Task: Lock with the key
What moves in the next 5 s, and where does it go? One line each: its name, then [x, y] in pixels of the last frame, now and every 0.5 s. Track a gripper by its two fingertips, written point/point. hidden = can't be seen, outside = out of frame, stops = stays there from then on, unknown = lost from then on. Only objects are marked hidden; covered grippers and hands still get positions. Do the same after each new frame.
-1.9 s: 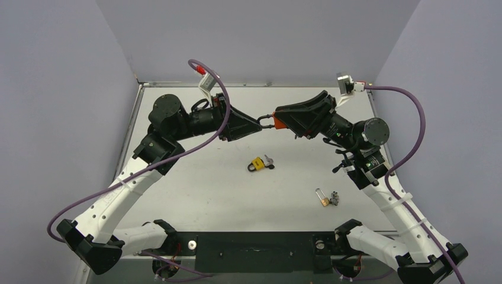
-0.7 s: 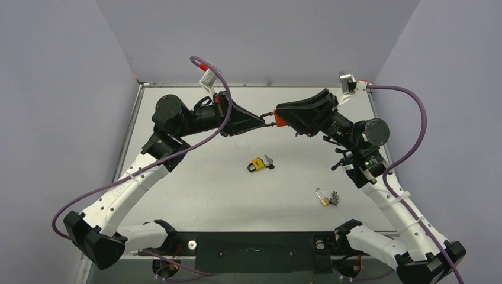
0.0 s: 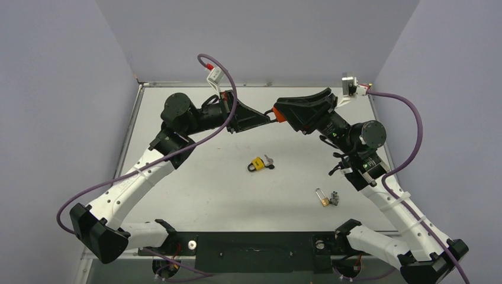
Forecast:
orange padlock: [278, 115] [282, 106] [286, 100] [288, 100] [285, 102] [275, 103] [267, 121] [267, 128] [265, 133] stops
black-headed keys on ring: hidden hidden hidden hidden hidden hidden [268, 140] [271, 148] [271, 154] stops
robot's left gripper: [270, 120]/[270, 120] [274, 110]/[274, 110] [278, 104]/[278, 104] [287, 112]/[287, 112] [283, 114]/[283, 114] [275, 81]/[275, 81] [259, 89]/[259, 89] [254, 114]/[256, 122] [256, 120]/[258, 127] stops
robot's right gripper: [273, 104]/[274, 102] [276, 96]/[278, 94] [281, 90]/[282, 88] [277, 85]/[279, 83] [273, 91]/[274, 90] [256, 111]/[258, 109] [256, 130]/[258, 129] [255, 144]/[256, 142] [253, 147]/[254, 145] stops

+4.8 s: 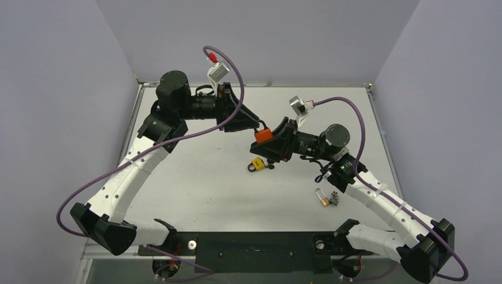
orange padlock: [263, 133] [262, 130] [262, 126] [260, 120] [258, 119] [257, 119] [256, 117] [253, 111] [234, 98] [212, 114] [195, 135]
black-headed keys on ring: [270, 155] [269, 152] [269, 148] [267, 141] [265, 138] [264, 138] [263, 139] [263, 137] [265, 133] [254, 124] [232, 123]
robot's left gripper: [259, 120]/[259, 123] [260, 123]/[260, 123] [261, 119]/[261, 119] [255, 109]/[255, 109] [253, 108]/[253, 108] [254, 109]/[254, 109] [253, 106]/[253, 106] [250, 103]/[250, 103] [233, 82]/[233, 82] [199, 119]/[199, 119] [190, 131]/[190, 131]
robot's right gripper: [251, 149]/[251, 147] [249, 147]/[250, 144] [251, 142]/[252, 140] [258, 140]/[261, 134] [265, 138]/[266, 132] [264, 134]/[264, 133] [264, 133]/[264, 133] [264, 132]/[264, 132] [264, 139]/[264, 139] [262, 119]/[262, 119] [230, 119]/[230, 119]

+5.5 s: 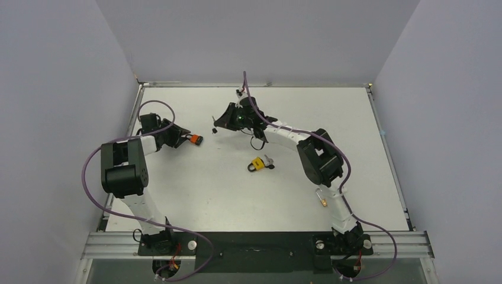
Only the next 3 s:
black-headed keys on ring: [214, 126] [206, 136] [203, 145] stops
robot's left gripper: [187, 137]/[189, 132] [178, 136]/[182, 129] [184, 119]/[190, 112] [213, 108]/[221, 106] [231, 112]/[241, 114] [223, 111]/[233, 112] [219, 111]/[230, 113]
robot's right gripper: [214, 124]/[214, 124] [205, 134]/[205, 134] [198, 135]/[207, 139] [226, 108]/[239, 114] [279, 105]/[296, 112] [289, 108]/[307, 115] [289, 109]/[307, 115]

